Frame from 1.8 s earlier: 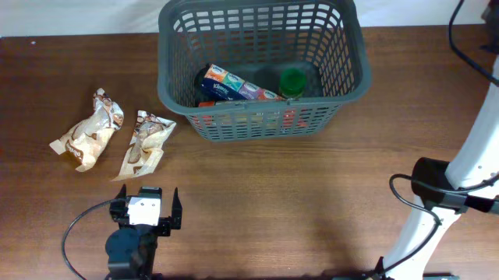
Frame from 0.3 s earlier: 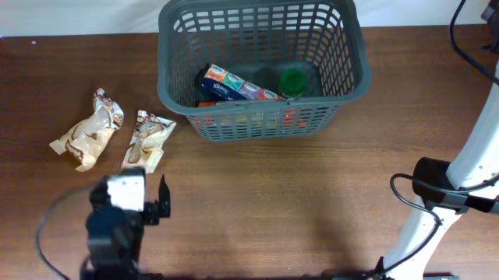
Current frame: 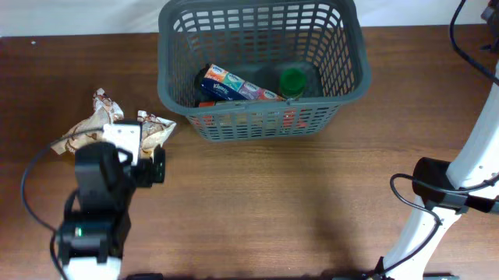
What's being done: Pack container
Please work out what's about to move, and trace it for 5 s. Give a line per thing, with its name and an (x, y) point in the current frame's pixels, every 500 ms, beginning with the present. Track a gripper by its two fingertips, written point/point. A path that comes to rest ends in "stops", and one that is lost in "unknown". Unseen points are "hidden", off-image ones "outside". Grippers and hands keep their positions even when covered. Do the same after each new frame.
beige and white snack pouch: (145, 144) (145, 144) (145, 144) (145, 144) (145, 144) (146, 144) (149, 144) (147, 137) (123, 93) (89, 35) hidden
robot's left gripper: (110, 146)/(157, 148) (122, 143)/(164, 151) (126, 151)/(164, 160) (126, 152)/(161, 157) (134, 155)/(167, 161) (135, 156)/(167, 162) (151, 154)/(152, 154) (154, 155)/(155, 156) (120, 113)/(121, 113) (83, 35)/(85, 35) outside

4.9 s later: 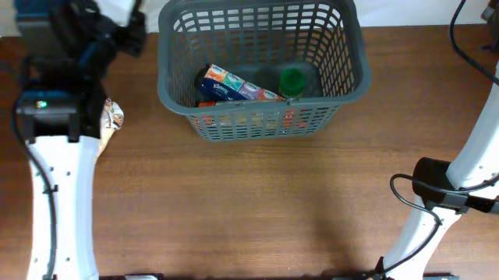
robot's left gripper: outside (240, 24)/(241, 26) (244, 29)/(261, 52) (223, 19)/(252, 49) (78, 13)/(134, 31) outside/(53, 84) (39, 109)/(85, 115) (69, 118)/(104, 128) (87, 131)/(117, 141) (93, 132)/(113, 138) (103, 134)/(103, 134)

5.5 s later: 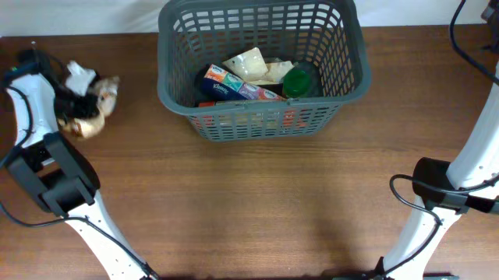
beige and brown snack pouch: (90, 110) (66, 20) (209, 12) (244, 41) (279, 70) (286, 75) stops
robot's left gripper: (97, 107)/(97, 107) outside outside (288, 31)/(288, 31) (275, 24)/(296, 55) (123, 20)/(175, 36) (69, 40)/(127, 48) (69, 40)/(126, 48) (18, 27)/(95, 33) (12, 134)/(91, 128) (87, 170)/(142, 167)

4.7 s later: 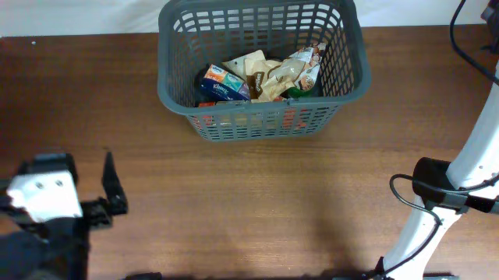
robot's left gripper: (43, 163)/(111, 155) (107, 176)/(157, 175) (126, 190)/(171, 190) (127, 198)/(169, 194) (127, 200)/(169, 196) (128, 198)/(169, 194) (122, 197)/(164, 191) stops

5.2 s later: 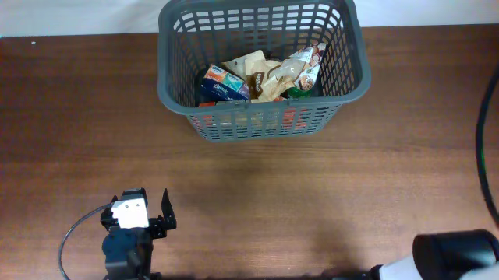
robot's right gripper: outside outside outside (445, 130)/outside (417, 139)/(464, 153) (386, 155)/(428, 163) (374, 160)/(416, 164) (367, 164)/(408, 167) (360, 166)/(401, 166) stops

